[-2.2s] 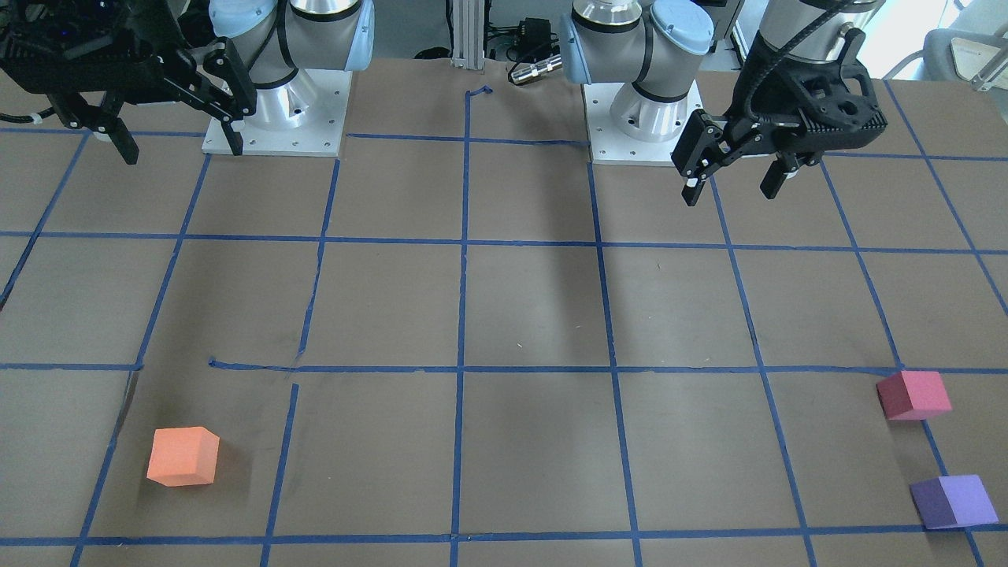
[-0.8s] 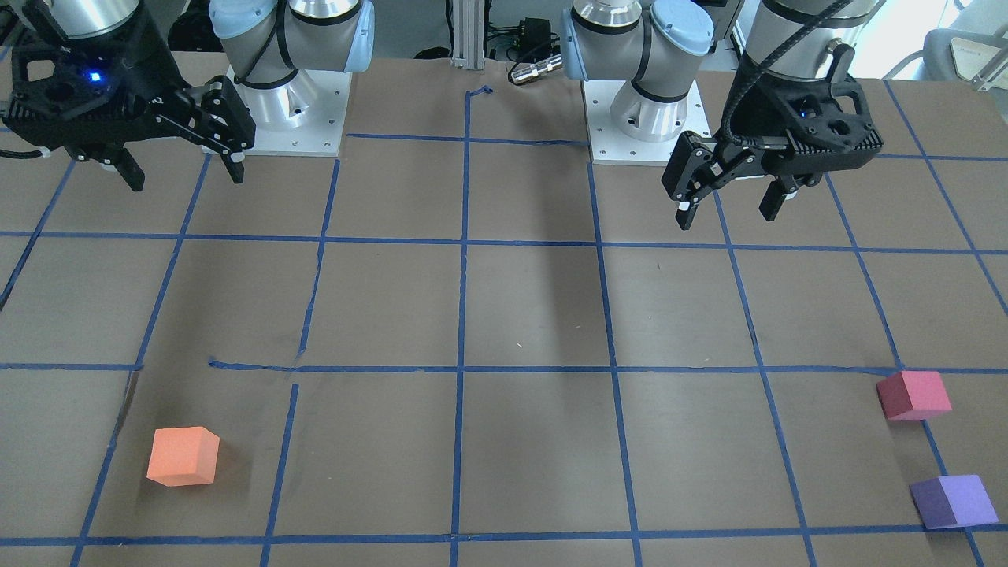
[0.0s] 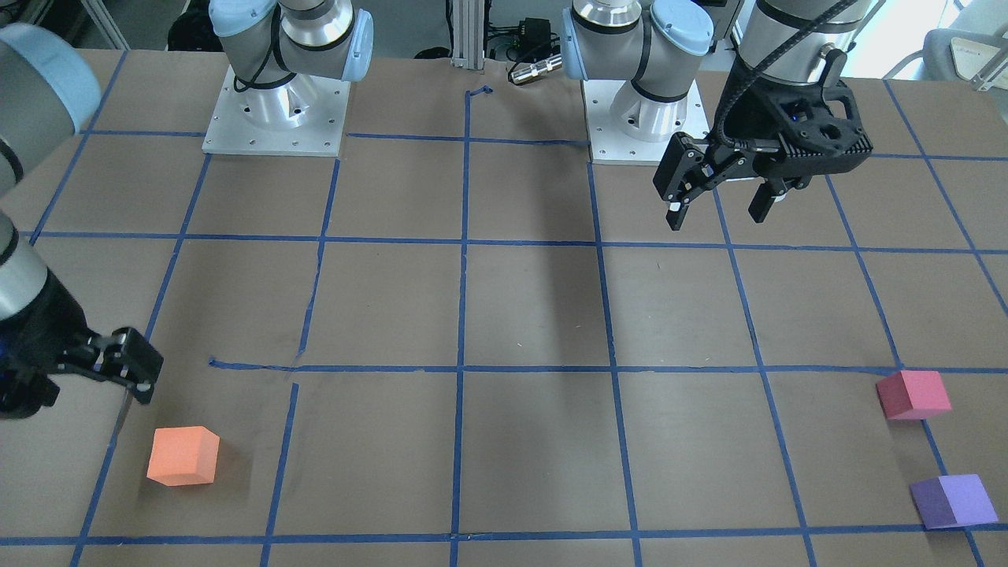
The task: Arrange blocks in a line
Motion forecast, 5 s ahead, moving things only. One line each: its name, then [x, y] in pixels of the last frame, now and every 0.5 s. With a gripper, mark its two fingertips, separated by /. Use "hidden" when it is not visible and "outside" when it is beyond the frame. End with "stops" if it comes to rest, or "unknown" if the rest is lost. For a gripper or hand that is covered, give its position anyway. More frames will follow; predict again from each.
orange block: [183, 455] [183, 455] [183, 455] [183, 455] [184, 455] [197, 455] [210, 455] [320, 424] [438, 391] [504, 377] [507, 385]
robot's right gripper: [146, 390]/[57, 392] [152, 509]/[76, 510] [152, 505]/[79, 505] [211, 475]/[140, 479] [206, 462]/[137, 466] [220, 446]/[159, 449] [233, 445]/[191, 446] [370, 404]/[329, 403] [500, 359]/[463, 354] [529, 375]/[494, 368] [526, 377]/[491, 372]

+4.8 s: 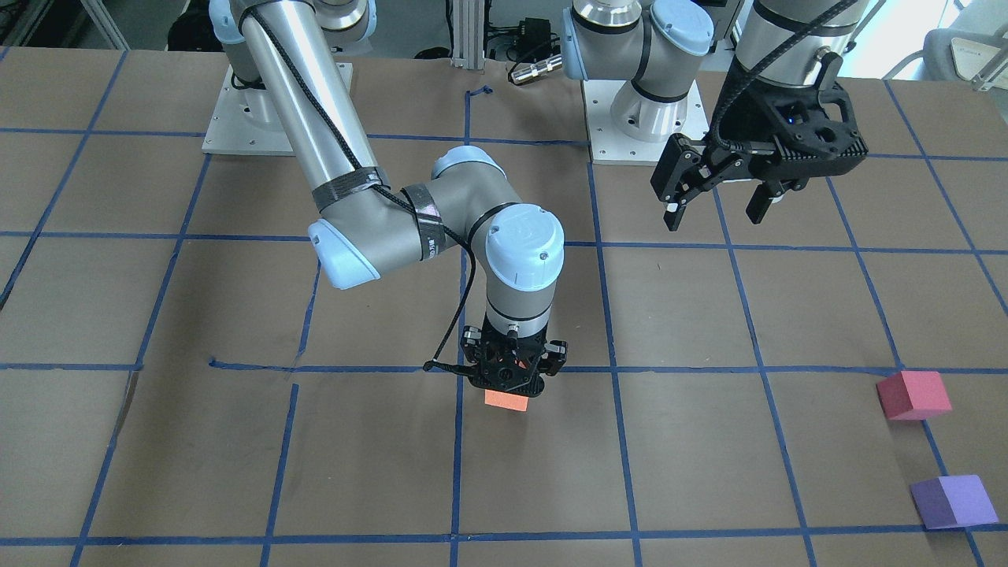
robot's left gripper: [747, 219]/[672, 226] [747, 219]/[672, 225] [747, 219]/[672, 226] [747, 219]/[672, 226] [747, 219]/[672, 226] [746, 220]/[671, 226] [733, 262]/[661, 269] [691, 343]/[622, 348] [612, 382]/[544, 383] [553, 397]/[489, 394] [541, 405]/[480, 401]
robot's right gripper: [529, 375]/[493, 369] [522, 382]/[487, 378] [525, 390]/[489, 386] [524, 392]/[488, 386] [536, 394]/[479, 386] [469, 385]/[402, 379] [263, 299]/[180, 305] [204, 180]/[112, 184] [216, 176]/[123, 179] [216, 171]/[122, 174] [216, 166]/[122, 168]

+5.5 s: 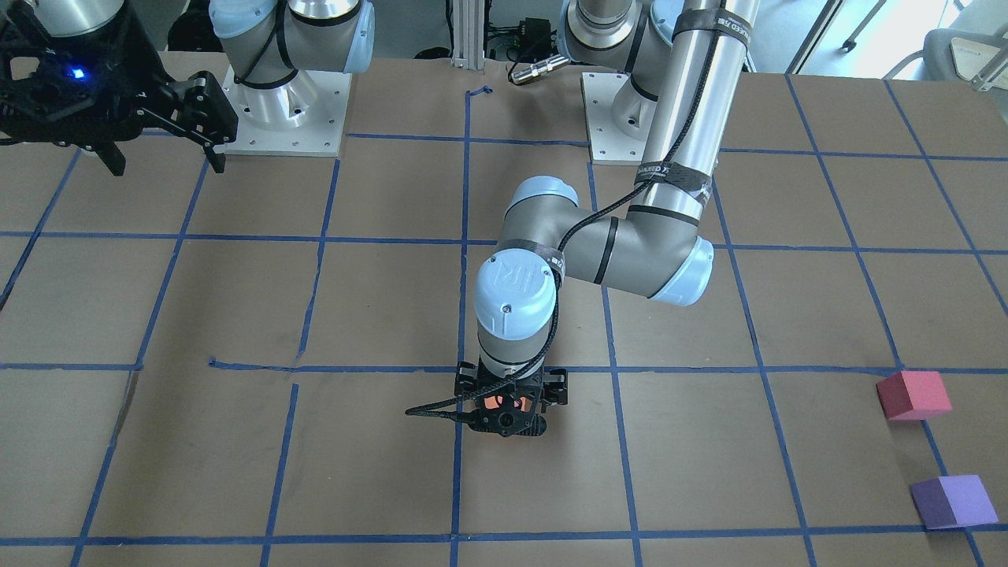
orange block: [504, 398] [506, 399] [508, 400] [510, 400] [631, 416] [756, 431] [864, 445] [908, 447] [952, 450] [964, 444] [964, 435]
robot's left gripper: [539, 404]/[480, 400] [537, 406]/[480, 401] [528, 406]/[486, 402] [531, 408]/[496, 406] [617, 436]/[581, 440] [754, 447]/[718, 452] [889, 449]/[852, 454] [965, 452]/[928, 455] [986, 461]/[951, 464] [989, 444]/[955, 447] [983, 439]/[950, 441]

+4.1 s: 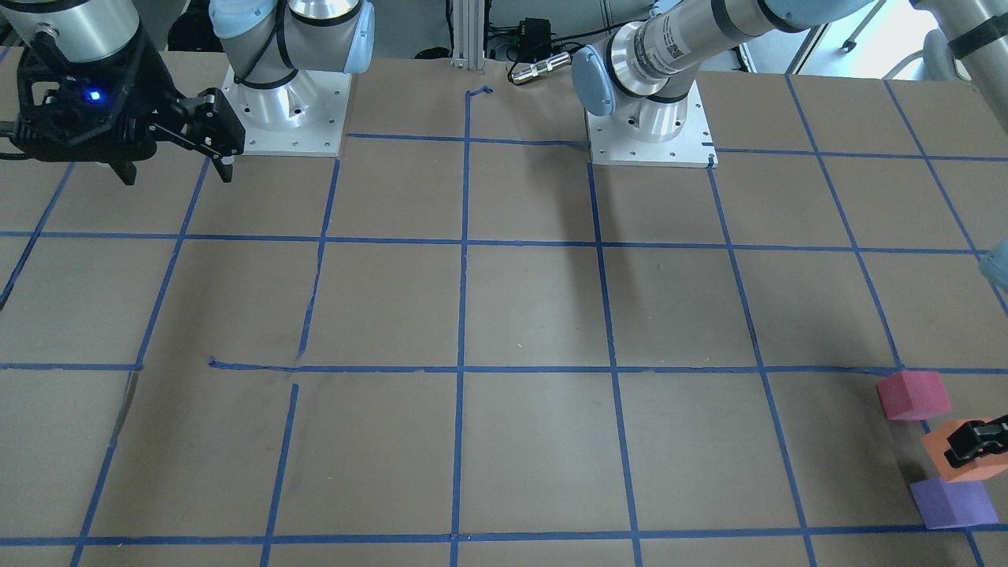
orange block: [964, 450] [964, 441] [963, 433] [949, 437] [937, 440] stops
robot's left gripper: [986, 458]/[952, 461] [988, 441]/[955, 443] [980, 439]/[947, 441] [967, 442]/[935, 444] [951, 446]/[921, 448] [946, 451]/[916, 453] [949, 454]/[917, 454] [947, 455]/[916, 454] [938, 452]/[907, 452] [957, 452]/[904, 451] [986, 434]/[928, 433]

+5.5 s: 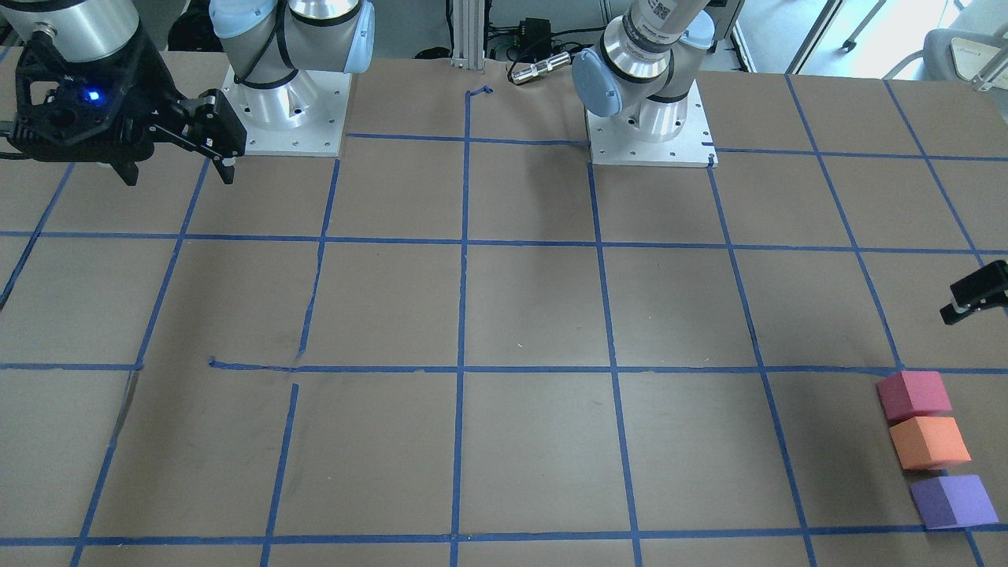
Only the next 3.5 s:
robot's left gripper: outside/[943, 320] [923, 266]/[851, 261] [751, 282]/[672, 280] [723, 266]/[642, 266] [726, 236]/[646, 241] [729, 224]/[649, 229] stops

